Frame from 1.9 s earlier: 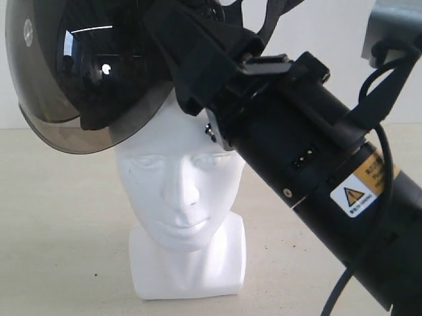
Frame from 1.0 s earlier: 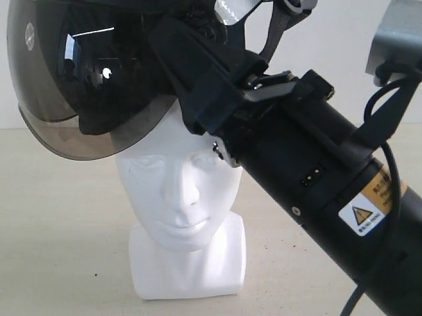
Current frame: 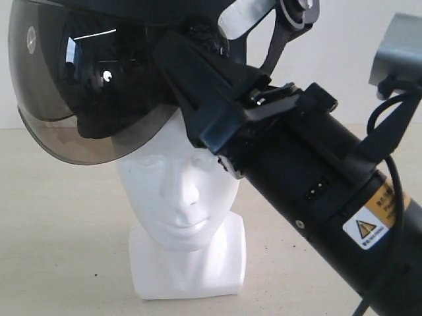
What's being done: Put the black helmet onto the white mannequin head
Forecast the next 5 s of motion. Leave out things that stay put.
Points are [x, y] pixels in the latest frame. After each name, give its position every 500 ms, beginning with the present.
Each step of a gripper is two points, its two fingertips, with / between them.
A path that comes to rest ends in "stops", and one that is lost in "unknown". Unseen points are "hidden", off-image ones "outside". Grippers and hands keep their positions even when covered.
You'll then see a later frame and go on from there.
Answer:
black helmet with tinted visor: [142, 39] [144, 54] [145, 63] [145, 66] [145, 67] [145, 68] [145, 70] [145, 71] [146, 72] [146, 73] [146, 76]
robot's right gripper: [121, 14]/[162, 35] [114, 35]/[157, 51] [127, 65]/[167, 75] [126, 67]/[168, 75] [126, 67]/[168, 75] [125, 69]/[168, 74] [125, 71]/[169, 76] [123, 74]/[170, 75] [126, 77]/[172, 77] stops

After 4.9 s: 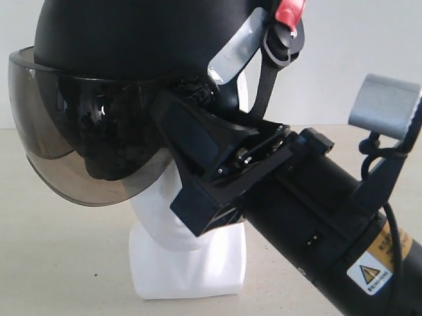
black helmet with tinted visor: [146, 76] [146, 76] [145, 78] [140, 88] [144, 96] [151, 99] stops
robot's right gripper: [127, 79]/[174, 78] [128, 81]/[176, 78] [124, 90]/[175, 78] [123, 108]/[176, 85] [360, 96]/[360, 96] outside [270, 107]/[306, 117] [227, 47]/[268, 74] [229, 67]/[268, 93] [231, 91]/[254, 105] [244, 101]/[245, 101]

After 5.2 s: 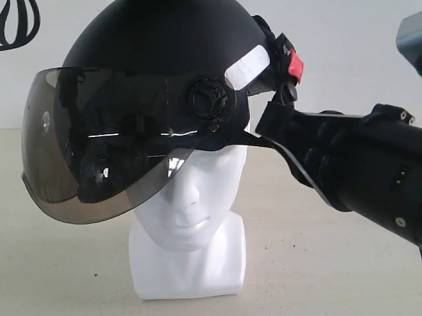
black helmet with tinted visor: [154, 103] [156, 115] [155, 117] [155, 117] [155, 117] [155, 117] [155, 117] [155, 117] [155, 117] [157, 116] [161, 116]
robot's right gripper: [251, 115]/[251, 115] [280, 118]/[280, 118] [329, 125]/[330, 125] [268, 135]/[269, 135] [302, 101]/[310, 103] [261, 128]/[294, 142] [256, 101]/[288, 121] [250, 108]/[283, 126] [245, 114]/[278, 132] [262, 111]/[262, 111] [267, 111]/[267, 111]

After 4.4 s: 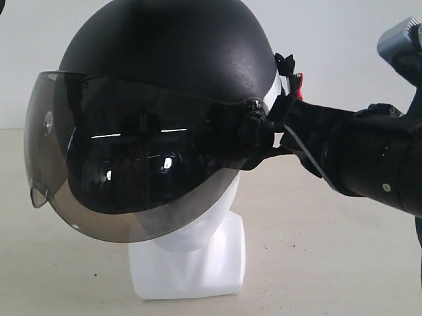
black helmet with tinted visor: [156, 117] [160, 116] [165, 116] [170, 114] [174, 111] [174, 111] [173, 111] [173, 111] [172, 111] stops
robot's right gripper: [260, 113]/[262, 114] [269, 106]/[269, 106] [273, 116]/[273, 116] [275, 103]/[275, 103] [272, 97]/[273, 97] [270, 85]/[270, 86] [268, 58]/[287, 68] [300, 11]/[318, 23] outside outside outside

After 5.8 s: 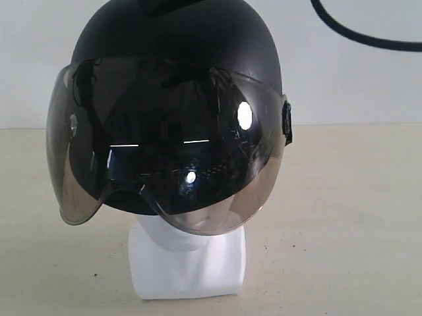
black helmet with tinted visor: [169, 111] [169, 111] [169, 113] [170, 119] [172, 122] stops
robot's right gripper: outside outside [86, 10]/[87, 10] [67, 61]/[67, 61] [92, 130]/[92, 130] [94, 134]/[94, 133] [117, 166]/[118, 165] outside outside [372, 182]/[372, 182] [363, 202]/[363, 202]

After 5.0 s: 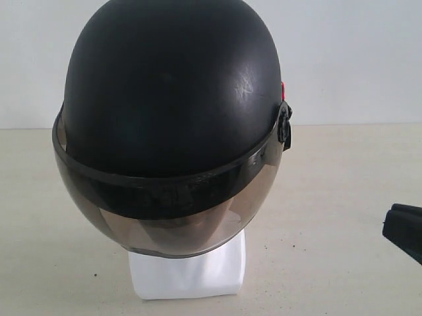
robot's right gripper: [363, 202]/[363, 202] outside outside outside outside outside stops

